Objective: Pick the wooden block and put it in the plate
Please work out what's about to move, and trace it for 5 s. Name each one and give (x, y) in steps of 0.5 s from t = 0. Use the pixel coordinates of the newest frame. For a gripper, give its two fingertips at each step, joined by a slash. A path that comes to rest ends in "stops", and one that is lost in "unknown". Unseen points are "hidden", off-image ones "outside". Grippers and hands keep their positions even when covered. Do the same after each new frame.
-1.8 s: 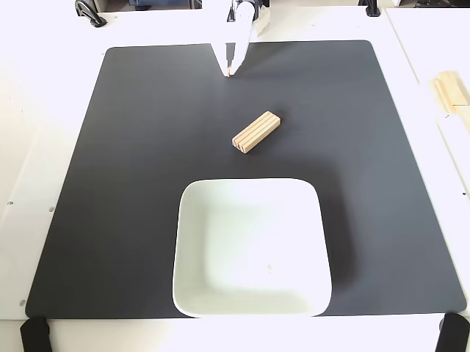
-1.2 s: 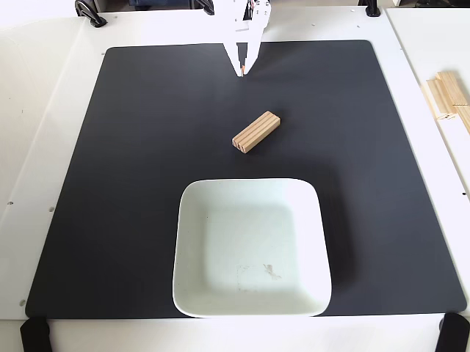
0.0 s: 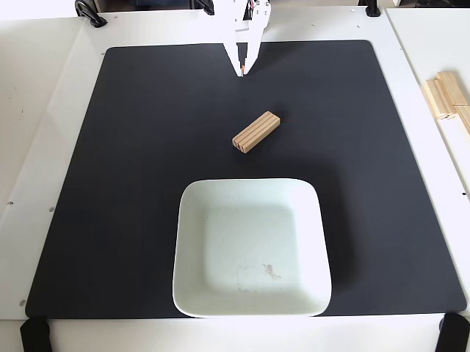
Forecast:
wooden block: (256, 132) (256, 132) (256, 132) (256, 132) (256, 132) (256, 132) (256, 132) (252, 132) (259, 106) (261, 106) (248, 196)
white robot gripper: (240, 75)/(245, 73) (241, 75)/(246, 73) (242, 48)/(247, 45) (243, 62)/(249, 61) (243, 83)/(256, 84) (237, 120)/(277, 130) (235, 125)/(272, 137) (244, 129)/(266, 136) (248, 106)/(275, 110) (247, 109)/(279, 109) (233, 200)/(269, 199)

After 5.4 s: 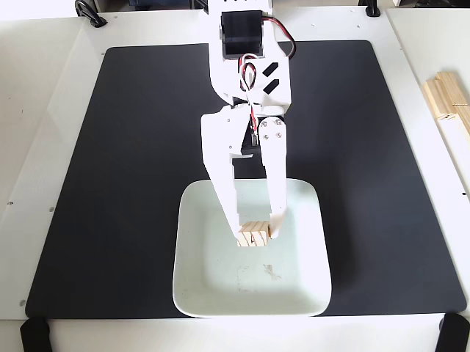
wooden block: (254, 233) (267, 256) stops
white robot gripper: (239, 237)/(273, 237) (241, 237)/(303, 232) (239, 178)/(271, 175) (239, 125)/(247, 122) (247, 95)/(254, 93) (248, 80)/(253, 78) (241, 76)/(245, 73) (225, 76)/(230, 74) stops

